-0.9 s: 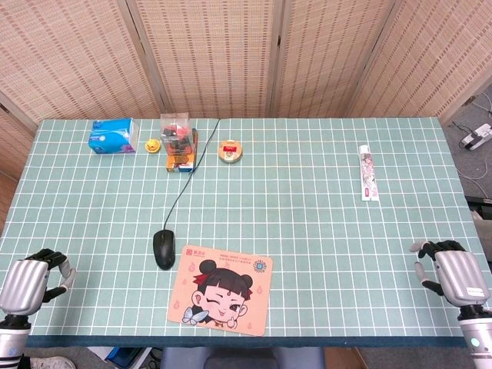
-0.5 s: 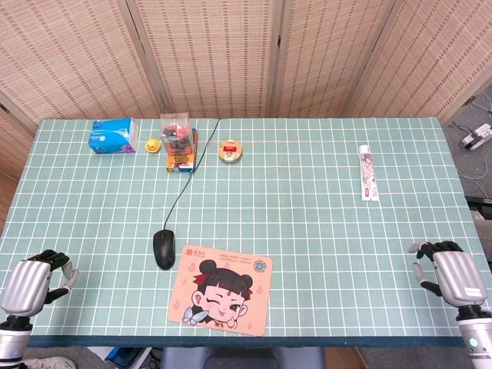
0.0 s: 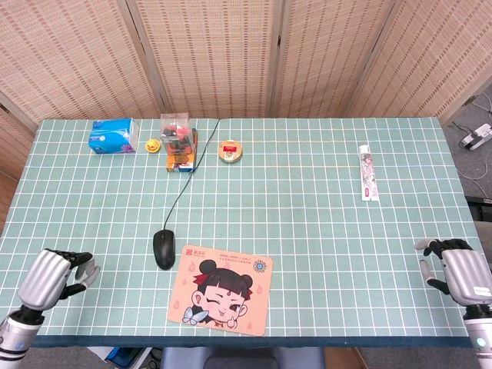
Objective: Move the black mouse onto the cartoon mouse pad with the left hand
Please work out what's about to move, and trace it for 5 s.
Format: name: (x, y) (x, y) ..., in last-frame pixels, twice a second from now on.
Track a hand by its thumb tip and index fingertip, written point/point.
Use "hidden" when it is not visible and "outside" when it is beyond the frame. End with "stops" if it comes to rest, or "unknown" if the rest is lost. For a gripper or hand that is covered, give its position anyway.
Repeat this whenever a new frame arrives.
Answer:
black wired mouse: (164, 249) (164, 249) (164, 249) (164, 249) (164, 249) (164, 249) (164, 249) (164, 249) (168, 252) (179, 262) (203, 277)
left robot hand: (98, 268)/(89, 272) (146, 248)/(121, 270) (172, 242)/(143, 262) (180, 244)/(152, 251) (186, 246)/(154, 245) (191, 248)/(154, 243) (185, 250)/(154, 244) (177, 251)/(154, 244) (179, 254)/(157, 246) (190, 266)/(168, 257) (213, 285)/(191, 274)
right robot hand: (422, 261)/(416, 247) (429, 260)/(424, 245) (433, 259)/(428, 244) (435, 258)/(428, 243) (437, 258)/(430, 243) (438, 258)/(430, 243) (439, 257)/(432, 243) (440, 257)/(433, 243) (440, 257)/(433, 242) (442, 257)/(435, 242) (449, 256)/(442, 241)

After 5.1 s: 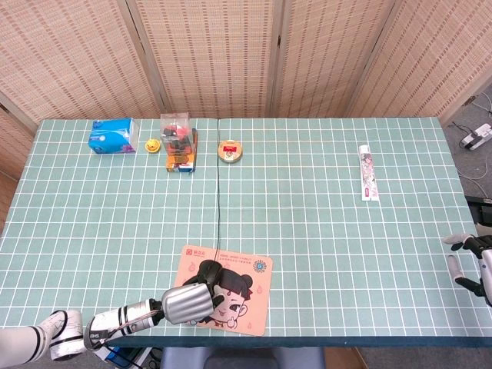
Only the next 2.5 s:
black wired mouse: (208, 280) (220, 284) (224, 283) stops
left robot hand: (218, 288)/(195, 277) (229, 291)/(208, 280) (241, 291)/(208, 280) (221, 275)/(189, 270) (171, 248)/(157, 245) (110, 255)/(119, 219)
right robot hand: (450, 256)/(444, 241) (456, 256)/(450, 241) (461, 256)/(454, 240) (458, 257)/(451, 241) (449, 257)/(442, 242) (446, 257)/(440, 241)

